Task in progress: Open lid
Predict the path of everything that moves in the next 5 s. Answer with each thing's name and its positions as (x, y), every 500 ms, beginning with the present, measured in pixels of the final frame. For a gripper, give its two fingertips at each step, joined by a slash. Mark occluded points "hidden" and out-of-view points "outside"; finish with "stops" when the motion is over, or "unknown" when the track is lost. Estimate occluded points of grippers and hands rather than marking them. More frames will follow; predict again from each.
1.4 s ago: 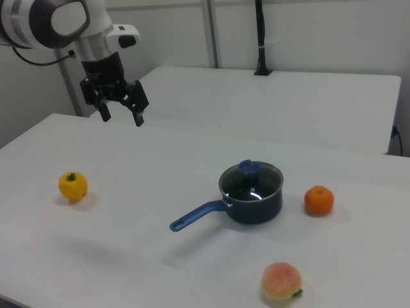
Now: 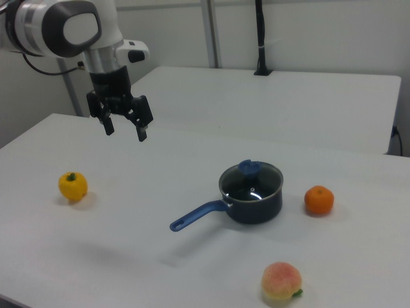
glass lid with blue knob: (250, 180) (250, 180) (250, 180) (250, 180) (250, 180) (250, 180) (251, 181) (252, 177) (239, 172) (173, 173) (122, 179)
gripper: (143, 140)/(113, 134) (157, 145)/(129, 138) (196, 129)/(169, 121) (234, 135)/(208, 127) (251, 159)/(225, 151) (261, 170)/(236, 163) (265, 175)/(240, 168) (263, 175)/(245, 171) (258, 159)/(240, 155) (201, 145)/(181, 143) (125, 175)/(99, 173)

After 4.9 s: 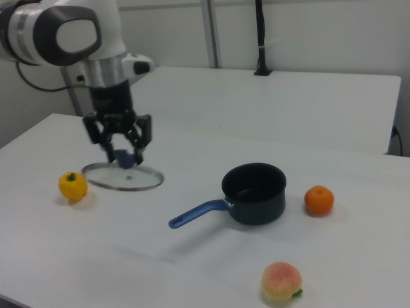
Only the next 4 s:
glass lid with blue knob: (122, 174) (121, 196) (119, 218) (117, 238) stops
gripper: (139, 163)/(115, 162) (99, 207)/(74, 207) (111, 228)/(90, 228) (126, 230)/(106, 230) (128, 230)/(102, 229) (119, 197)/(91, 195) (101, 129)/(75, 120) (106, 123)/(79, 114) (142, 127)/(111, 120)

